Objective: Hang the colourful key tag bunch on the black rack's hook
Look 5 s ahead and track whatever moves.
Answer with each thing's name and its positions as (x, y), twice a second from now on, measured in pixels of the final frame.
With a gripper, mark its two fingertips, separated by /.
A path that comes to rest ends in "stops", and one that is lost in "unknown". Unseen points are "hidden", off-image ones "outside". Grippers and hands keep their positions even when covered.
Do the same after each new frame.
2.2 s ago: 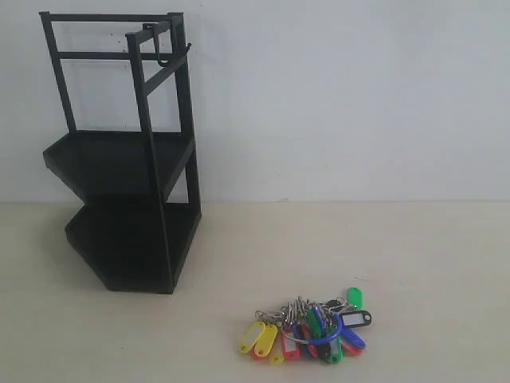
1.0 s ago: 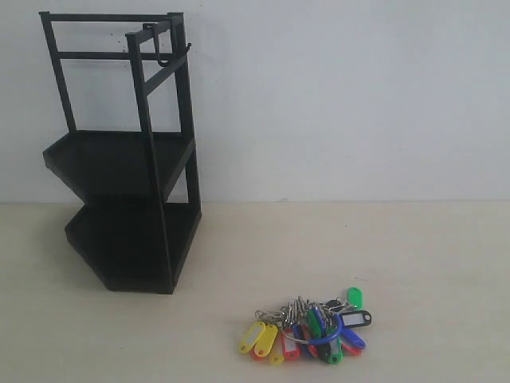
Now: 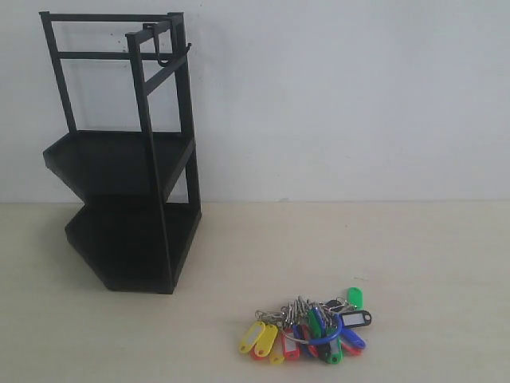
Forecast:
colourful key tag bunch: (307, 330) (307, 330) (307, 330) (306, 330) (303, 330) (303, 324) (307, 314) (318, 311) (341, 318) (397, 308) (402, 289)
robot's right gripper: outside (419, 317)/(420, 318) (324, 329)/(361, 353) (305, 328)/(334, 356) (305, 322)/(333, 350) (309, 323)/(328, 340) (328, 320)/(331, 321) (341, 255)/(345, 255) (371, 275)/(374, 274) (436, 253)/(440, 252) (414, 233)/(417, 231)

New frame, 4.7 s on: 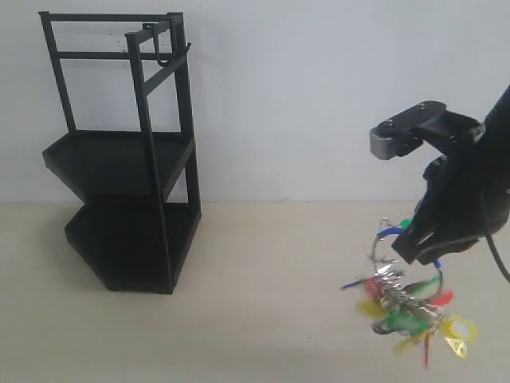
colourful key tag bunch: (407, 297) (399, 284) (400, 303) (413, 297) (377, 276) (289, 180) (242, 142) (216, 131) (189, 121) (175, 122) (174, 126)
robot's right gripper: (422, 254)/(425, 252) (414, 241)/(417, 238) (424, 249)/(426, 246) (424, 257)/(425, 253) (390, 230)/(393, 227) (309, 144)/(312, 142) (260, 108)/(264, 107) (230, 74)/(233, 73) (202, 72)/(205, 71) (185, 86)/(201, 77) (176, 103)/(216, 80)

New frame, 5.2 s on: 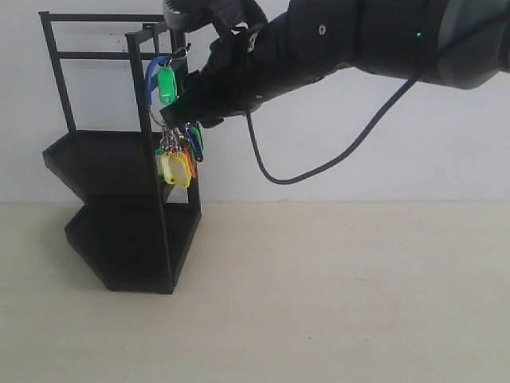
robot's right gripper: (186, 111)/(220, 92) (224, 177)/(224, 177) (268, 265)/(268, 265) (284, 315)/(284, 314) (324, 318)/(324, 318) (508, 329)/(508, 329) outside outside outside outside outside

